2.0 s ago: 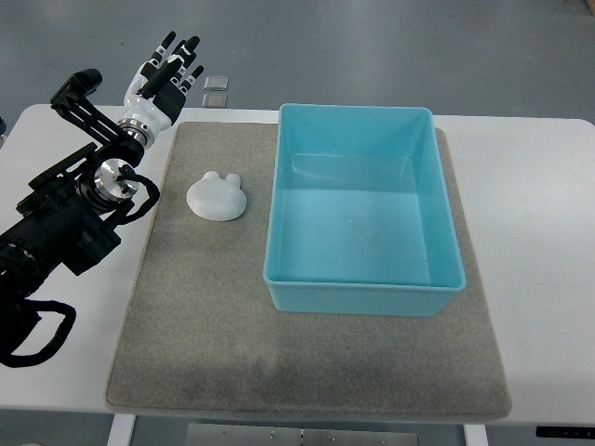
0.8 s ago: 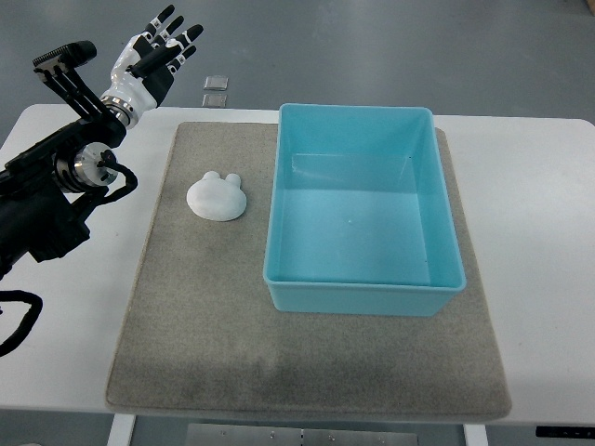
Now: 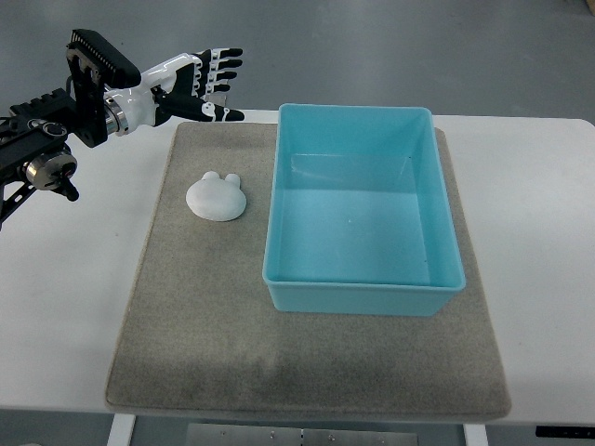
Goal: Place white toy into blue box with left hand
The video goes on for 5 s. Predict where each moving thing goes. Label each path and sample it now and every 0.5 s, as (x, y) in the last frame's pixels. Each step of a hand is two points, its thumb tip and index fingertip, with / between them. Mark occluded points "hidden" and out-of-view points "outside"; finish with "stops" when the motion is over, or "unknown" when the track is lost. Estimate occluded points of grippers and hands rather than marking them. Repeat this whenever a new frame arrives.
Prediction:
white bunny toy: (217, 197) (217, 197) (217, 197) (217, 197) (216, 194) (212, 189) (208, 184) (237, 152) (281, 124) (320, 128) (332, 173)
black and white robot hand: (243, 116)/(241, 52) (221, 165)/(241, 100) (207, 191)/(247, 131) (205, 206)/(253, 154) (211, 212)/(252, 169) (212, 203)/(241, 170) (213, 193)/(230, 170) (241, 162)/(258, 136) (284, 135)/(301, 107) (323, 139)/(340, 109) (333, 176)/(358, 137)

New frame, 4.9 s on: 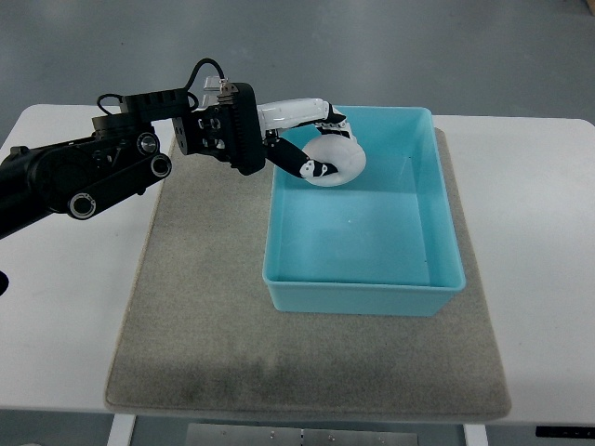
white bunny toy: (334, 159) (326, 226) (328, 212) (330, 199) stops
black and white robot hand: (336, 170)/(355, 141) (322, 200)/(371, 121) (293, 147)/(317, 67) (263, 94)/(264, 12) (235, 62)/(220, 1) (208, 36)/(179, 0) (184, 14)/(145, 0) (174, 10)/(142, 1) (177, 15)/(147, 7) (181, 21)/(151, 13) (185, 27)/(155, 19)

